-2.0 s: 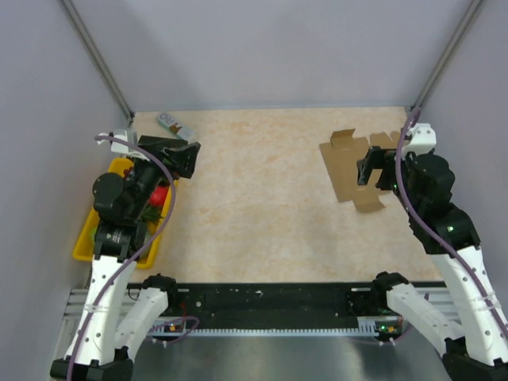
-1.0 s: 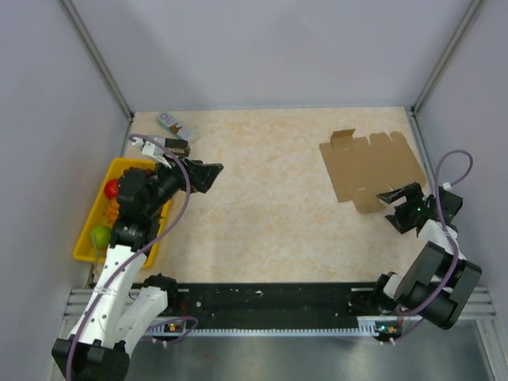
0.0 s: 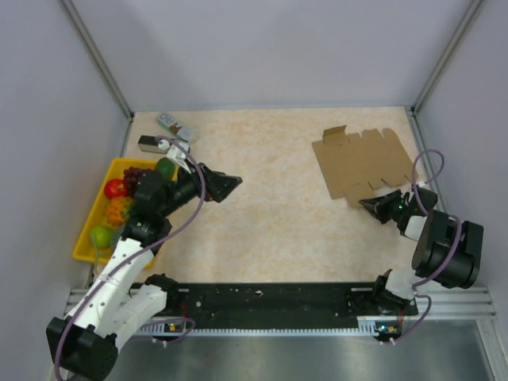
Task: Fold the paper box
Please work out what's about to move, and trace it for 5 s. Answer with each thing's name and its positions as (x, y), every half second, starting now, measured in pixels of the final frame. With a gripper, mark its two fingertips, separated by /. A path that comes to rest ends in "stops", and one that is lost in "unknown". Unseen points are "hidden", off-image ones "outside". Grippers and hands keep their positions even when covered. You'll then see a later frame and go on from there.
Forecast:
brown cardboard box blank: (363, 164) (326, 168) (305, 168) (296, 171) (284, 165) (263, 134) (262, 138) (270, 167) (277, 181) (275, 179) (285, 162)
robot's left gripper: (226, 174)/(241, 178) (253, 206)/(267, 201) (257, 214)/(271, 201) (273, 197)/(279, 189) (262, 184)/(262, 184) (246, 161)/(246, 161) (221, 161)/(221, 161) (225, 178)/(225, 178) (233, 185)/(233, 185) (222, 172)/(232, 187) (182, 159)/(213, 168)
robot's right gripper: (360, 201)/(360, 202) (320, 207)/(320, 207) (308, 199)/(308, 199) (300, 203)/(300, 203) (299, 205)/(305, 210) (308, 174)/(321, 166) (310, 106)/(324, 80) (279, 132)/(286, 105) (276, 151)/(279, 135) (278, 154)/(278, 154) (307, 136)/(307, 136)

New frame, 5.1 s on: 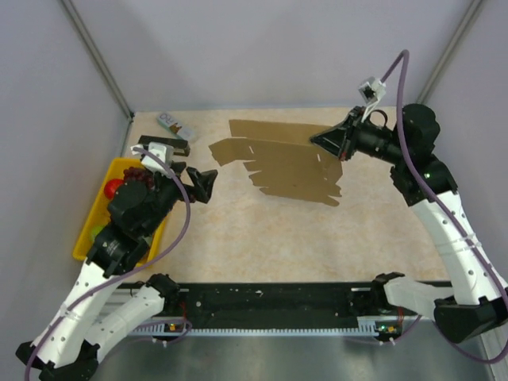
brown cardboard box blank: (286, 160) (280, 179) (274, 182) (267, 177) (266, 173) (268, 170) (271, 167) (279, 180) stops
robot's left gripper: (187, 162)/(215, 170) (202, 148)/(222, 162) (230, 157)/(231, 160) (229, 157)/(229, 157) (233, 143)/(233, 143) (237, 139)/(237, 139) (237, 136)/(240, 140) (225, 127)/(227, 131) (248, 139)/(248, 142) (260, 144)/(260, 150) (263, 147)/(263, 147)
robot's right gripper: (310, 138)/(310, 138) (313, 155)/(313, 155) (311, 161)/(311, 161) (311, 155)/(323, 132) (276, 142)/(282, 130) (266, 141)/(268, 135) (266, 142)/(266, 142) (278, 153)/(278, 153) stops

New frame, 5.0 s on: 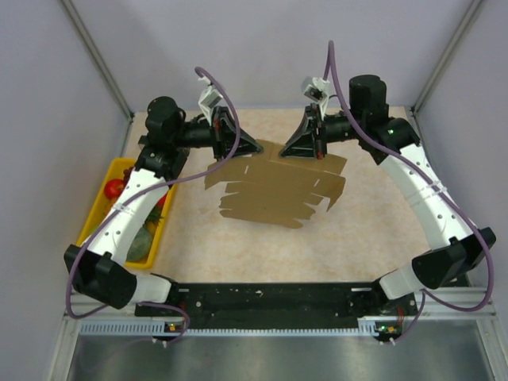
brown cardboard box blank: (277, 182) (279, 183) (290, 180) (292, 179) (291, 179) (293, 178) (292, 183) (293, 182) (295, 183) (296, 202) (292, 215)
robot's left gripper: (263, 147)/(263, 147) (253, 134)/(254, 146) (201, 145)/(207, 147) (221, 168)/(225, 168) (246, 173)/(246, 174) (249, 176)/(247, 177) (259, 178)/(258, 181) (259, 180)/(259, 180) (254, 175)/(256, 180) (250, 188)/(253, 189) (243, 189)/(249, 190)
robot's right gripper: (278, 154)/(278, 154) (279, 155)/(279, 155) (291, 149)/(291, 149) (298, 146)/(298, 146) (298, 146)/(298, 146) (301, 144)/(301, 144) (301, 143)/(301, 143) (301, 144)/(301, 144) (304, 147)/(304, 147) (305, 165)/(305, 165) (304, 177)/(304, 177)

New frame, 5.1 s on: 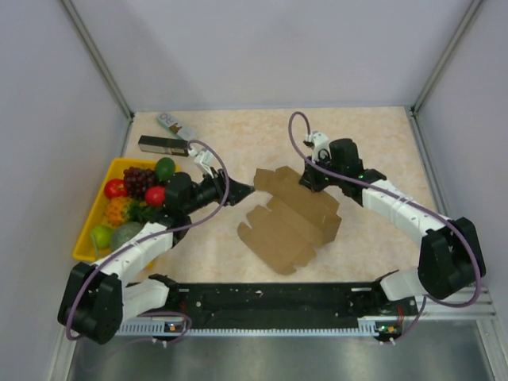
brown cardboard box blank: (291, 218) (287, 228) (282, 235) (277, 224) (276, 224) (275, 225) (269, 219) (268, 215) (266, 213) (266, 213) (269, 216)
robot's left gripper: (246, 186)/(254, 187) (256, 181)/(268, 187) (244, 178)/(253, 179) (242, 191)/(251, 194) (245, 193)/(254, 199) (252, 185)/(257, 188) (253, 181)/(253, 181) (248, 179)/(248, 179) (246, 178)/(246, 178) (246, 180)/(246, 180) (246, 184)/(246, 184)
robot's right gripper: (300, 181)/(300, 181) (298, 191)/(298, 191) (287, 193)/(287, 193) (280, 185)/(280, 185) (278, 186)/(278, 186) (275, 188)/(275, 188) (275, 189)/(277, 179) (279, 196)/(297, 175) (280, 189)/(302, 197) (278, 189)/(282, 206) (274, 187)/(275, 194)

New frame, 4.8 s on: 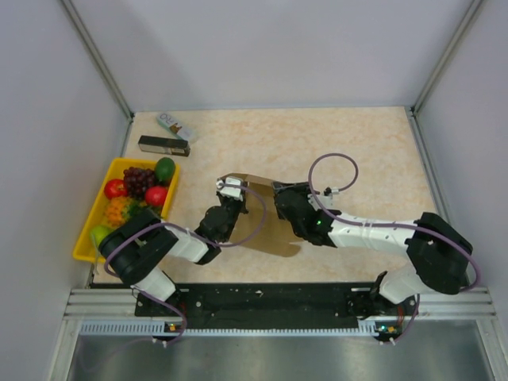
brown cardboard box blank: (268, 215) (270, 218) (273, 219) (276, 221) (279, 222) (280, 218) stops
robot's left gripper: (245, 183)/(245, 183) (245, 187)/(245, 187) (246, 190)/(246, 190) (230, 195)/(243, 197) (207, 201)/(223, 198) (197, 199)/(208, 193) (219, 191)/(222, 190) (236, 200)/(239, 199) (244, 200)/(249, 201) (246, 204)/(256, 207) (246, 198)/(257, 201)

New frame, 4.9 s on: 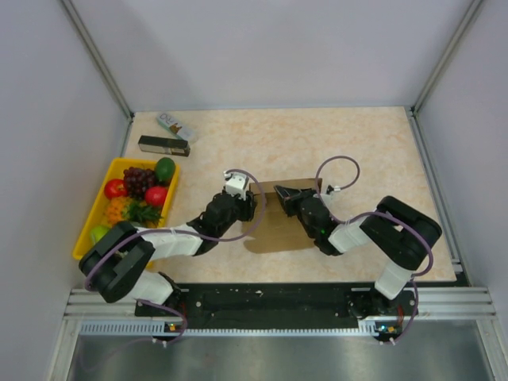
brown cardboard box blank: (282, 215) (283, 218) (284, 219) (284, 221) (284, 221) (282, 223) (275, 231) stops
robot's left gripper: (246, 198)/(256, 201) (247, 205)/(256, 209) (246, 200)/(255, 203) (250, 196)/(251, 197) (250, 201)/(251, 201) (243, 199)/(251, 201) (228, 204)/(245, 207) (235, 211)/(251, 216) (246, 178)/(267, 184) (258, 187)/(275, 199) (267, 193)/(280, 204)
robot's right gripper: (276, 186)/(276, 186) (277, 191)/(277, 191) (276, 192)/(276, 193) (276, 193)/(276, 193) (276, 194)/(276, 194) (276, 194)/(276, 195) (276, 195)/(276, 197) (275, 192)/(277, 205) (287, 208)/(302, 216) (309, 224)/(327, 224) (305, 217)/(321, 215)

